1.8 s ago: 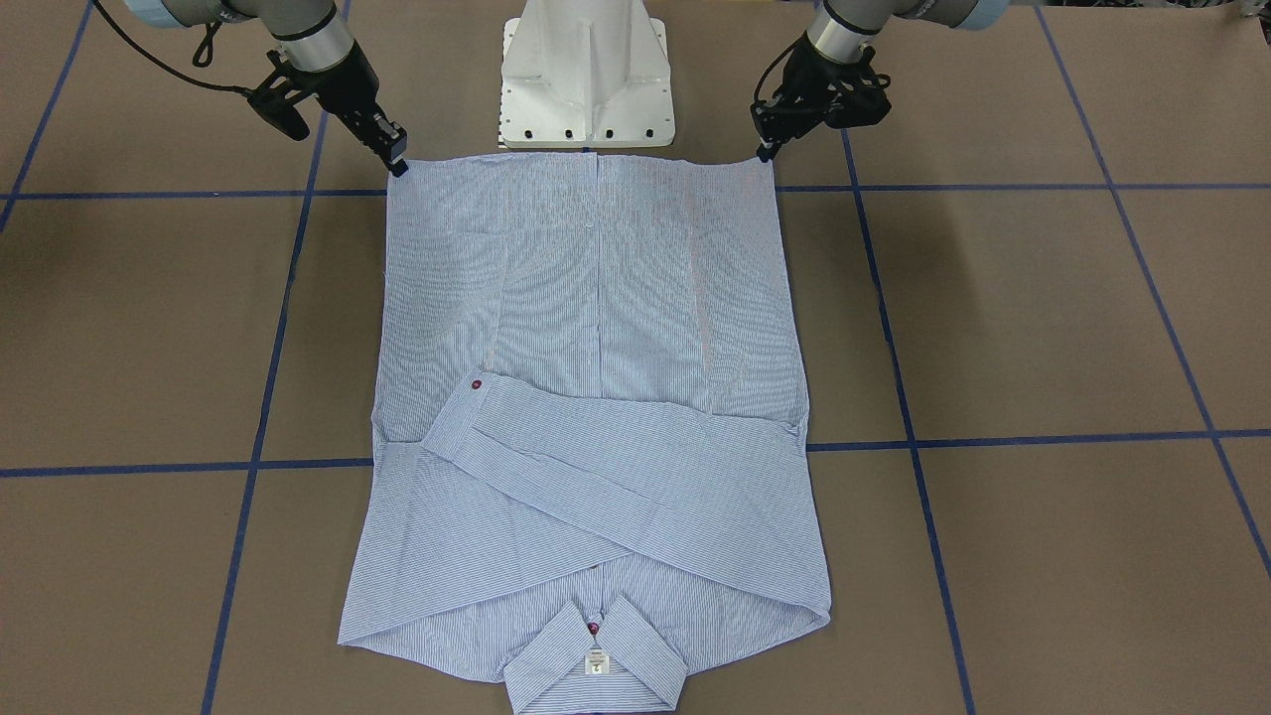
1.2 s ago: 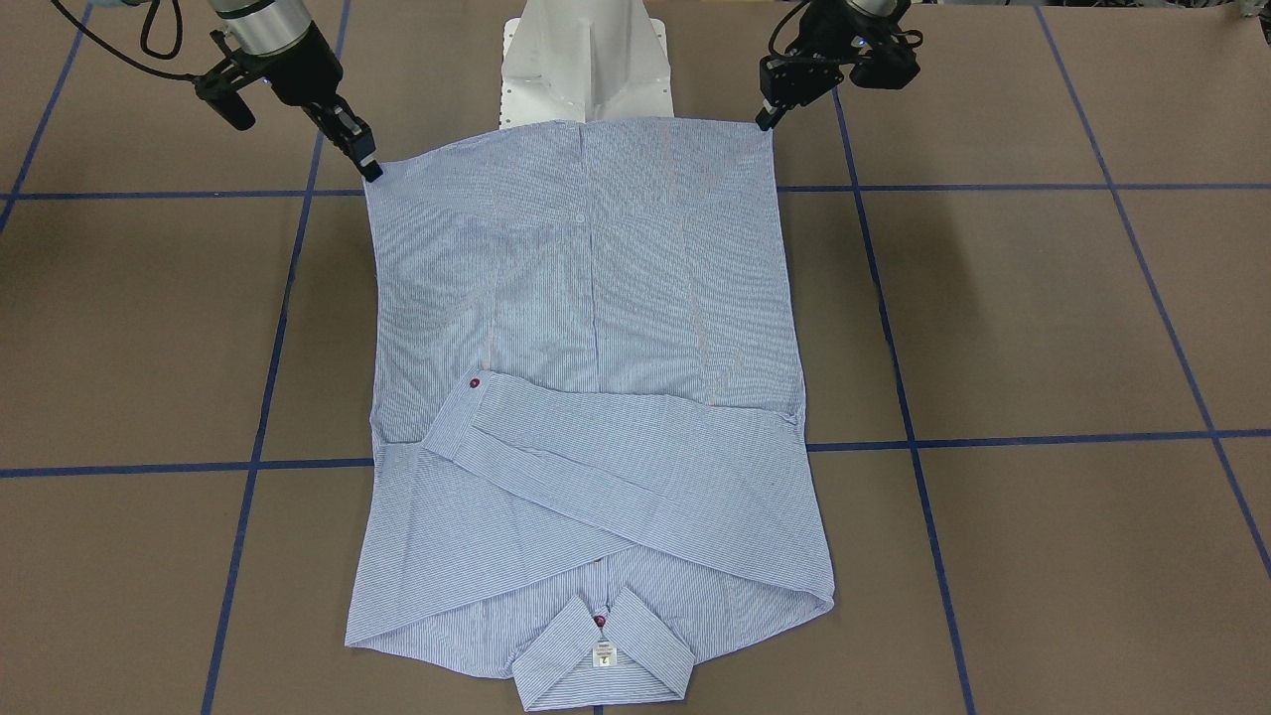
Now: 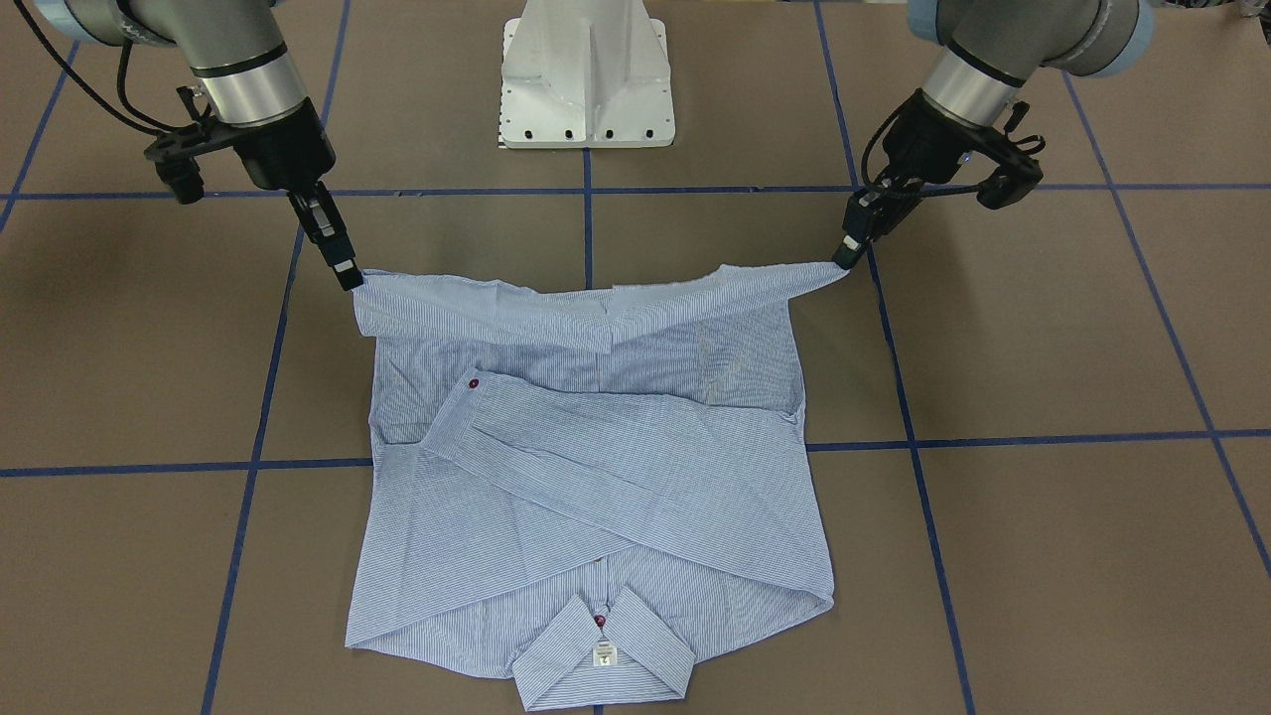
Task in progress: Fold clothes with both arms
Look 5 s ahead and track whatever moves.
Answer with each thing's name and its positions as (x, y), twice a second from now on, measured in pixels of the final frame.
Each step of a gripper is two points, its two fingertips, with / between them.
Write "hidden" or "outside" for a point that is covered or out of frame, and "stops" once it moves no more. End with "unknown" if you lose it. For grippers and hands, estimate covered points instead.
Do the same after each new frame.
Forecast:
light blue striped shirt: (592, 477) (592, 495) (593, 506) (595, 513) (597, 520) (597, 522) (595, 522) (594, 522) (594, 522) (594, 522) (584, 505)
robot's left gripper: (842, 264)/(841, 265) (830, 356)/(830, 356) (846, 449)/(845, 450) (853, 526)/(853, 526) (867, 555)/(867, 555) (864, 578)/(864, 579) (870, 585)/(864, 593) stops
robot's right gripper: (352, 287)/(352, 286) (348, 339)/(347, 338) (343, 449)/(342, 448) (353, 536)/(352, 534) (333, 575)/(332, 573) (335, 583)/(334, 581) (344, 597)/(337, 581) (366, 560)/(346, 518) (390, 418)/(365, 386) (396, 406)/(370, 376) (396, 403)/(378, 382)

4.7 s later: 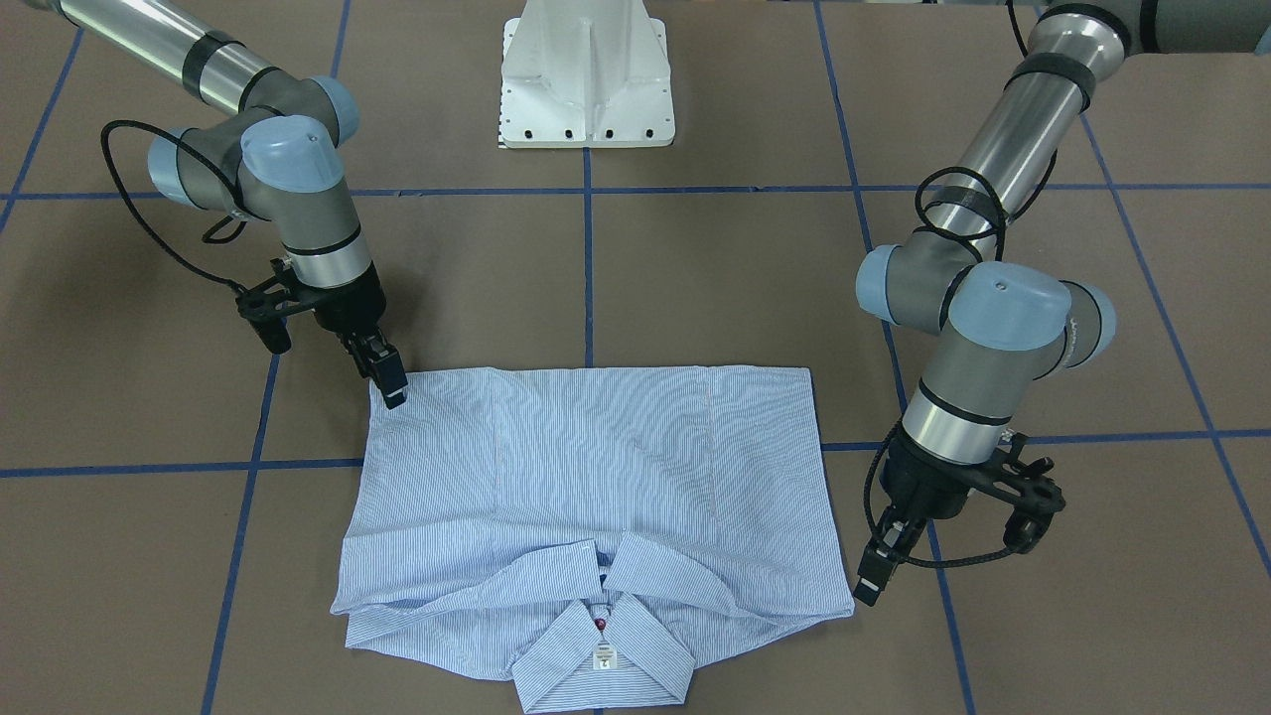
light blue striped shirt: (594, 522) (578, 494) (562, 466) (524, 385) (491, 308) stops
robot's left gripper: (873, 587)/(863, 601) (870, 584)/(860, 598) (869, 583)/(859, 597) (851, 567)/(841, 579) (818, 502)/(807, 512) (796, 412)/(781, 419) (745, 322)/(721, 330) (727, 306)/(703, 315) stops
robot's right gripper: (396, 406)/(371, 376) (393, 395)/(386, 387) (390, 345)/(389, 344) (404, 201)/(403, 200) (422, 84)/(412, 80) (431, 117)/(396, 98) (409, 245)/(369, 221) (382, 298)/(339, 273) stops

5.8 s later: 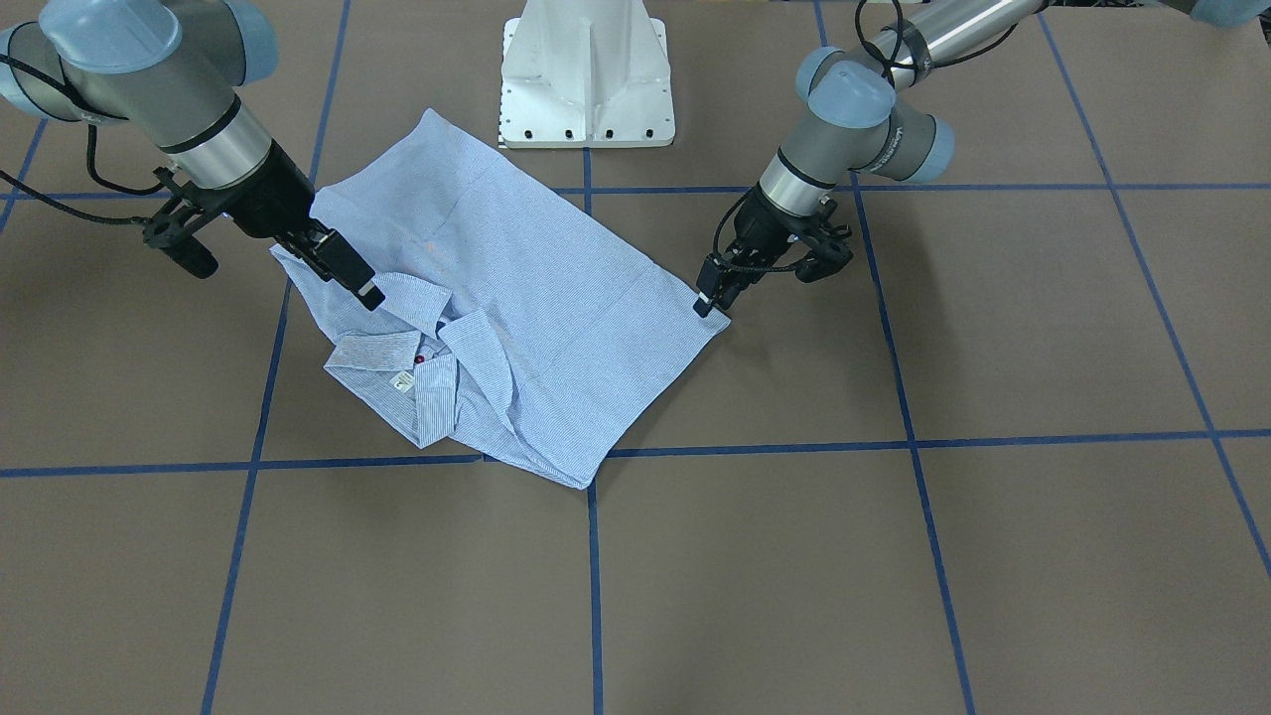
light blue striped shirt: (493, 308) (493, 308) (502, 316) (529, 340) (549, 361) (565, 381) (580, 400) stops
robot's left gripper: (718, 308)/(698, 315) (719, 311)/(700, 318) (712, 317)/(709, 318) (733, 368)/(732, 368) (751, 518)/(751, 518) (732, 575)/(725, 577) (771, 547)/(737, 554) (822, 508)/(790, 512) stops
robot's right gripper: (378, 305)/(336, 279) (378, 305)/(336, 279) (379, 303)/(337, 277) (380, 301)/(338, 275) (381, 301)/(339, 275) (423, 296)/(378, 274) (515, 278)/(463, 264) (524, 272)/(469, 258) (499, 265)/(457, 239) (497, 250)/(462, 221) (487, 250)/(457, 222)

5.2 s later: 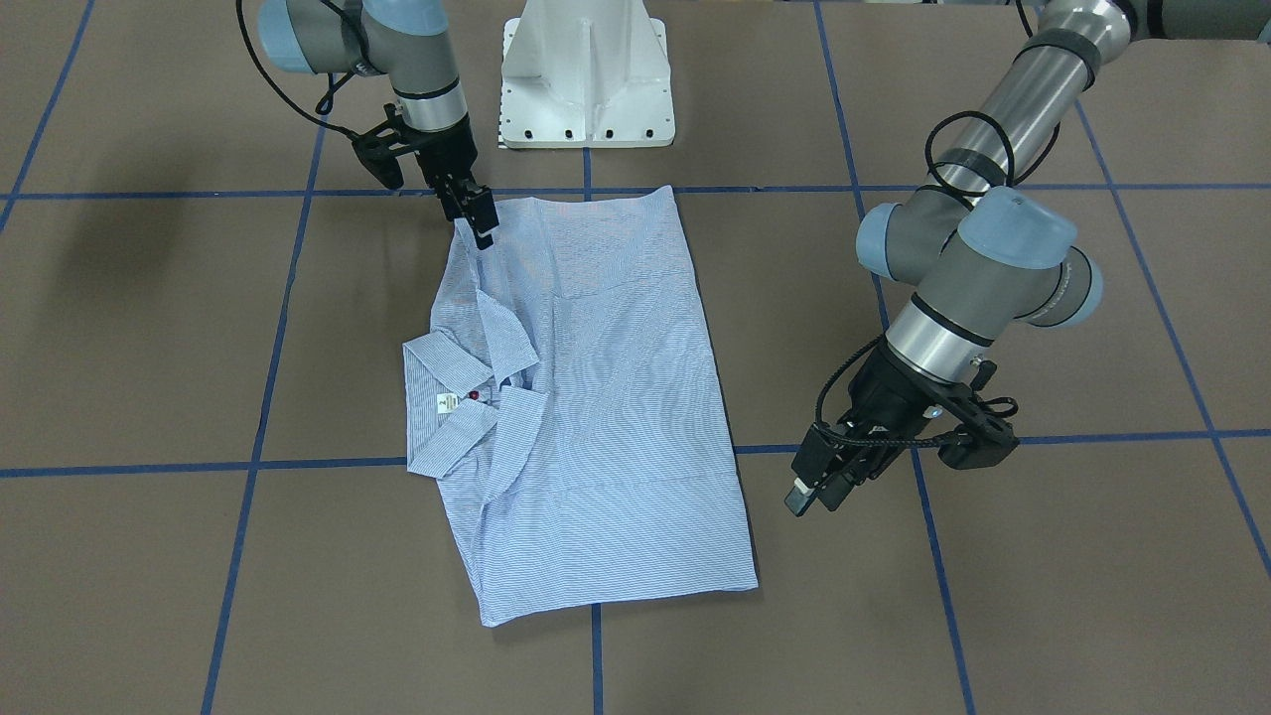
robot's left gripper: (824, 507)/(792, 511) (825, 507)/(793, 511) (825, 506)/(793, 511) (826, 506)/(794, 511) (826, 506)/(795, 511) (825, 490)/(795, 493) (780, 338)/(757, 337) (717, 227)/(687, 228) (684, 200)/(658, 203) (674, 189)/(650, 192) (670, 185)/(650, 188)
robot's right gripper: (486, 249)/(457, 222) (489, 242)/(460, 217) (487, 242)/(462, 221) (486, 241)/(465, 223) (480, 233)/(475, 229) (470, 215)/(469, 214) (472, 199)/(471, 199) stops

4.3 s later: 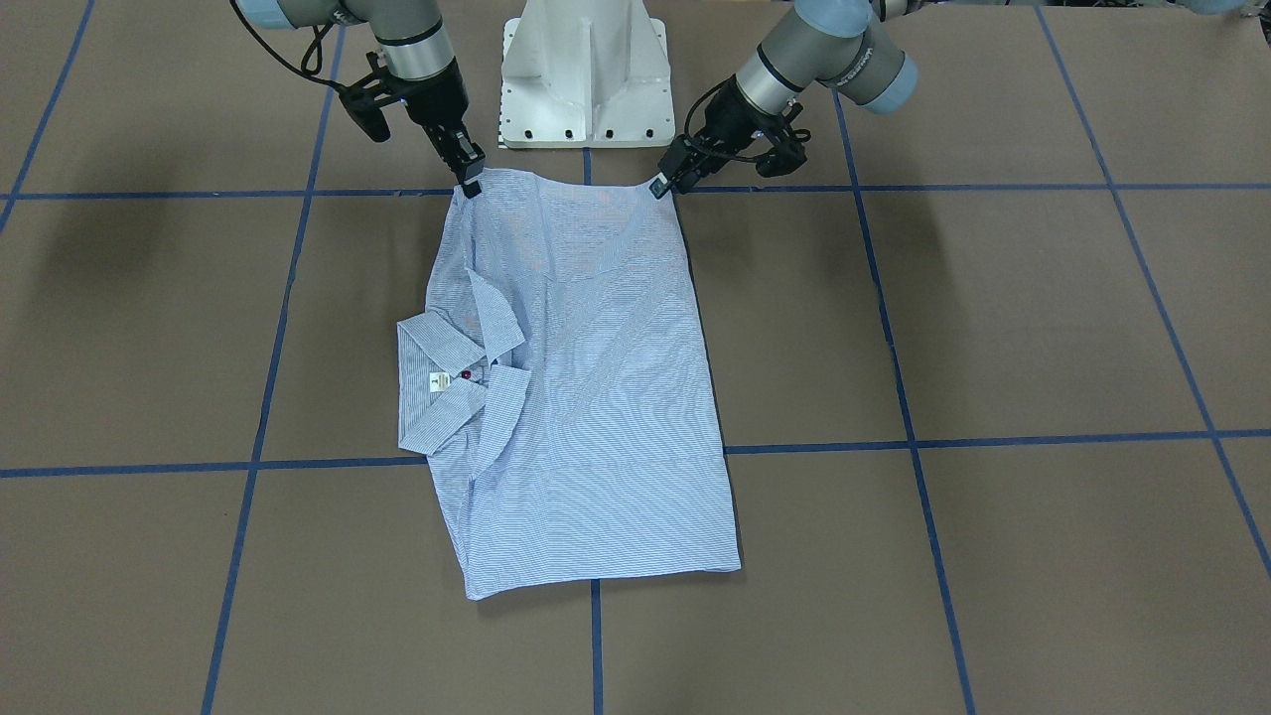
light blue striped shirt: (576, 387) (576, 387) (576, 387) (576, 383) (576, 374) (576, 367) (580, 413) (583, 445) (587, 475) (591, 505) (592, 514)
robot's left gripper: (676, 192)/(652, 196) (671, 185)/(649, 188) (666, 186)/(655, 188) (658, 183)/(657, 183) (663, 133)/(662, 133) (664, 203)/(664, 202) (698, 336)/(697, 336) (732, 427)/(732, 428) (734, 483)/(734, 483) (733, 527)/(732, 528) (737, 553)/(735, 554)
robot's right gripper: (474, 197)/(473, 197) (474, 197)/(473, 196) (475, 197)/(474, 196) (475, 195)/(474, 195) (467, 166)/(467, 166) (457, 221)/(457, 220) (448, 339)/(447, 338) (463, 434)/(463, 433) (471, 487)/(470, 485) (472, 532)/(471, 530) (489, 580)/(468, 555)

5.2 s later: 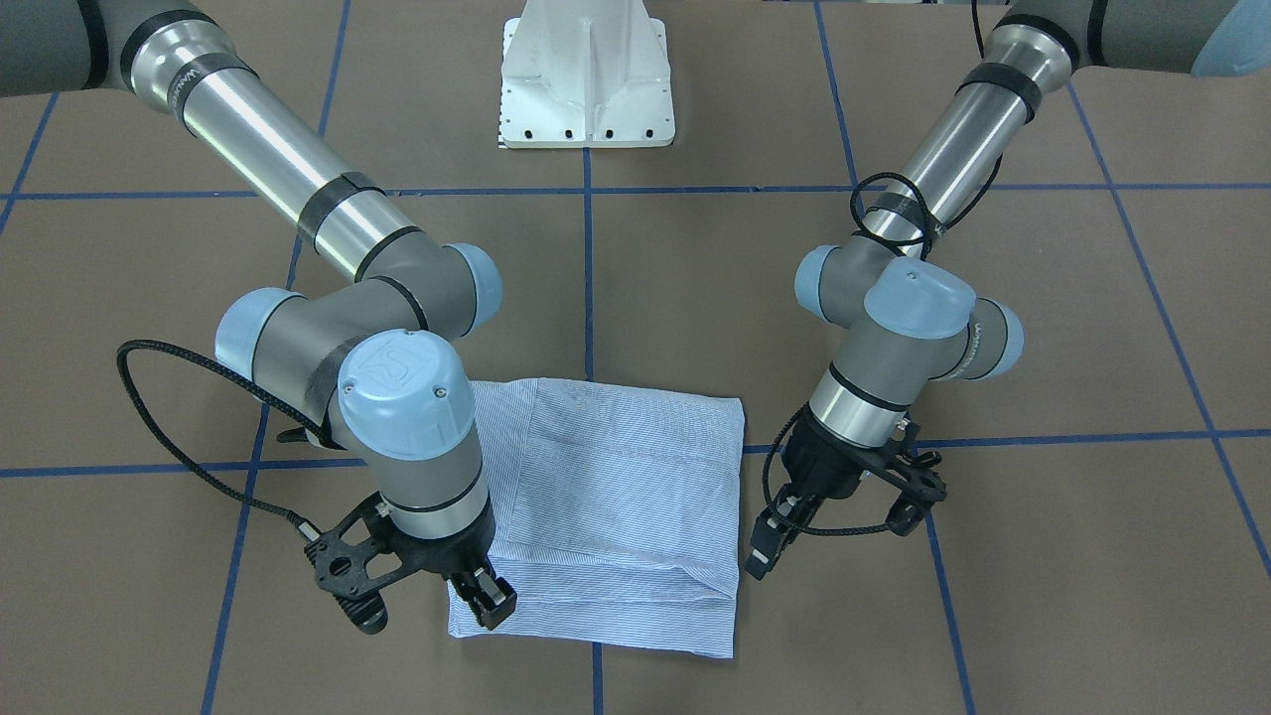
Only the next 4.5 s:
robot's left gripper: (758, 567)/(752, 573) (793, 576)/(774, 596) (810, 582)/(792, 602) (818, 570)/(801, 587) (818, 566)/(799, 583) (821, 565)/(802, 583) (819, 563)/(800, 581) (817, 562)/(798, 580) (813, 559)/(794, 578) (805, 554)/(785, 573)
robot's right gripper: (489, 615)/(455, 575) (490, 616)/(451, 570) (513, 552)/(471, 511) (511, 547)/(468, 511) (479, 580)/(433, 542) (461, 609)/(425, 570) (469, 595)/(436, 560) (477, 573)/(447, 544) (465, 548)/(464, 546) (454, 568)/(453, 567)

